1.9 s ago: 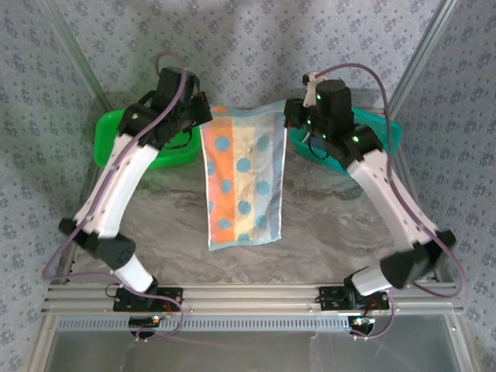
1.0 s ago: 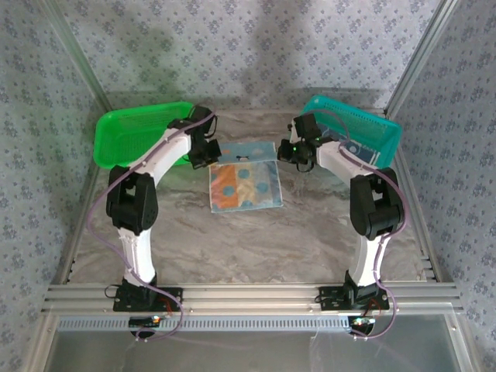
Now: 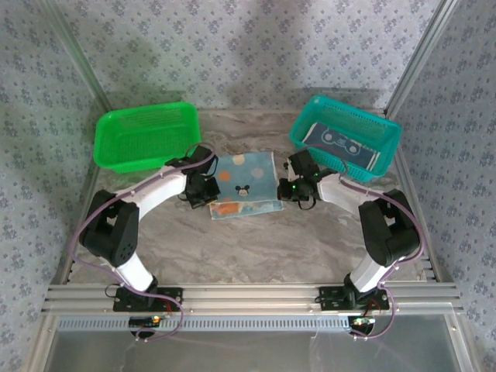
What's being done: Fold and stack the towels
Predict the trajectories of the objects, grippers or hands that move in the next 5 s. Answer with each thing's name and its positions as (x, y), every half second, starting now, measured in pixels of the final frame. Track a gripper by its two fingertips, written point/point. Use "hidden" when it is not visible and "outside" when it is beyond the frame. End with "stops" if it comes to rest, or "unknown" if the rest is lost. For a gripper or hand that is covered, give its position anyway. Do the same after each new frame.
robot's left gripper: (212, 201)/(212, 201) (214, 209)/(215, 209) (214, 192)/(214, 191) (210, 188)/(211, 188) (212, 215)/(214, 214) stops
robot's right gripper: (280, 194)/(280, 194) (280, 204)/(281, 204) (281, 189)/(282, 189) (283, 182)/(284, 183) (281, 209)/(285, 209) (279, 207)/(288, 207) (279, 197)/(286, 197) (273, 167)/(280, 168) (270, 168)/(276, 169) (272, 169)/(272, 169) (271, 164)/(272, 164)

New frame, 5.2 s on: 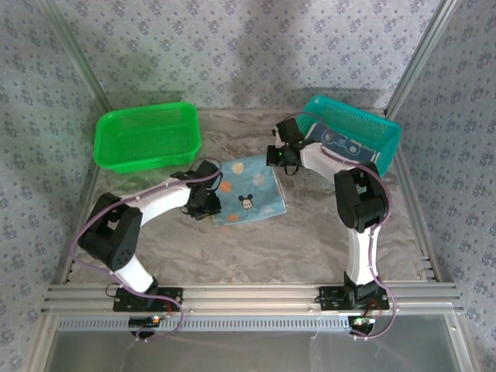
light blue polka-dot towel: (244, 190) (245, 189) (246, 188) (246, 188) (245, 189) (244, 191) (242, 191) (241, 186) (240, 181) (240, 185) (241, 189)
robot's left gripper: (208, 215)/(215, 213) (209, 217)/(215, 214) (214, 225)/(220, 223) (217, 224)/(222, 222) (220, 226)/(224, 225) (213, 226)/(213, 226) (207, 185)/(207, 185) (206, 135)/(206, 135) (204, 150)/(204, 150) (205, 169)/(205, 169) (204, 188)/(205, 188)
robot's right gripper: (271, 159)/(271, 159) (270, 163)/(278, 163) (283, 196)/(288, 197) (284, 202)/(291, 203) (286, 205)/(290, 206) (278, 213)/(279, 213) (276, 172)/(276, 172) (265, 121)/(266, 121) (267, 128)/(268, 128) (272, 144)/(272, 144) (273, 169)/(273, 169)

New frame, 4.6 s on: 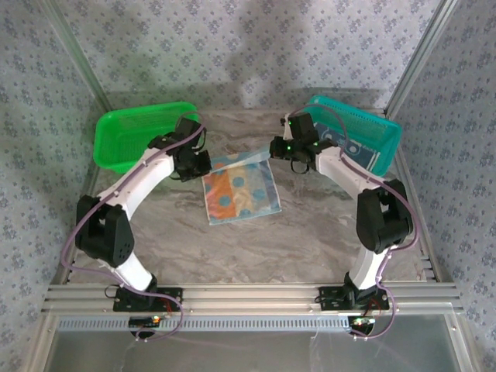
light blue polka-dot towel: (240, 186) (241, 190) (242, 193) (243, 195) (243, 197) (243, 200) (242, 202) (242, 202) (238, 203) stops
robot's left gripper: (204, 172)/(204, 172) (206, 192)/(206, 191) (211, 212)/(212, 212) (212, 215)/(213, 215) (214, 204)/(214, 204) (213, 223)/(213, 223) (209, 229)/(219, 225) (210, 229)/(219, 226) (202, 232)/(209, 230) (199, 234)/(204, 232) (202, 234)/(203, 234)
robot's right gripper: (272, 148)/(272, 148) (273, 175)/(274, 175) (277, 197)/(278, 197) (279, 201)/(280, 201) (280, 191)/(280, 191) (283, 205)/(283, 206) (277, 205)/(286, 205) (275, 207)/(282, 207) (270, 220)/(275, 219) stops

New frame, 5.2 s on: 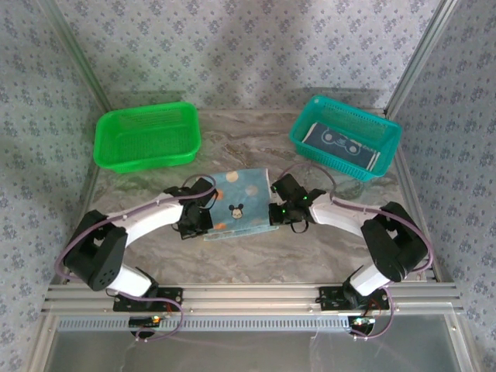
robot's left gripper: (201, 233)/(201, 233) (201, 230)/(201, 230) (202, 226)/(203, 226) (201, 236)/(206, 234) (206, 233)/(206, 233) (203, 227)/(203, 227) (202, 226)/(202, 226) (202, 222)/(202, 222) (202, 236)/(202, 236) (200, 245)/(210, 241) (198, 207)/(205, 204)
robot's right gripper: (272, 217)/(273, 217) (273, 217)/(274, 217) (274, 215)/(274, 215) (273, 216)/(274, 216) (272, 217)/(273, 217) (274, 218)/(274, 218) (275, 216)/(275, 216) (276, 215)/(277, 215) (278, 225)/(278, 225) (274, 233)/(283, 232) (273, 199)/(281, 199)

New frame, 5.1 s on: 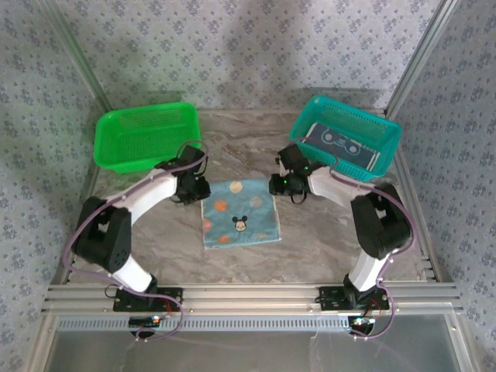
robot's left gripper: (200, 197)/(204, 196) (202, 190)/(203, 190) (200, 189)/(205, 188) (198, 189)/(206, 187) (203, 187)/(203, 187) (200, 185)/(200, 185) (200, 191)/(201, 191) (201, 191)/(201, 190) (201, 189)/(201, 189) (200, 201)/(200, 201) (193, 220)/(204, 217)
robot's right gripper: (272, 189)/(277, 189) (266, 178)/(269, 178) (266, 177)/(274, 177) (267, 178)/(275, 178) (270, 179)/(271, 179) (271, 176)/(272, 176) (260, 178)/(269, 178) (262, 176)/(266, 175) (267, 176)/(268, 176) (272, 196)/(272, 195) (270, 209)/(277, 209)

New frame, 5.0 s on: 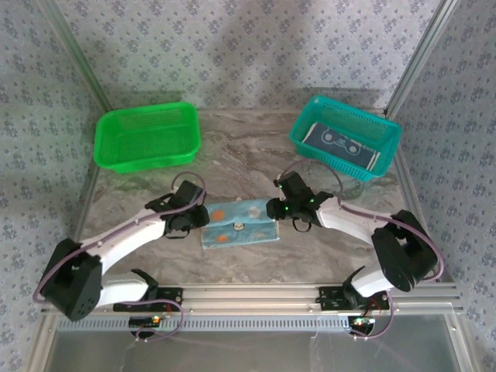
light blue polka-dot towel: (239, 223) (239, 223) (239, 223) (239, 226) (239, 229) (238, 229) (253, 216) (275, 196) (298, 176) (331, 146) (350, 130)
robot's left gripper: (194, 220)/(204, 217) (196, 224)/(201, 222) (198, 219)/(198, 219) (198, 228)/(198, 228) (193, 245)/(203, 241) (195, 233)/(207, 229) (199, 236)/(209, 233) (198, 216)/(209, 212) (184, 200)/(211, 192) stops
robot's right gripper: (269, 209)/(276, 209) (270, 216)/(275, 216) (273, 211)/(274, 211) (278, 218)/(279, 218) (276, 236)/(284, 235) (268, 224)/(282, 223) (272, 225)/(280, 225) (282, 222)/(282, 222) (308, 160)/(309, 160) (357, 117)/(358, 118) (358, 97)/(358, 98)

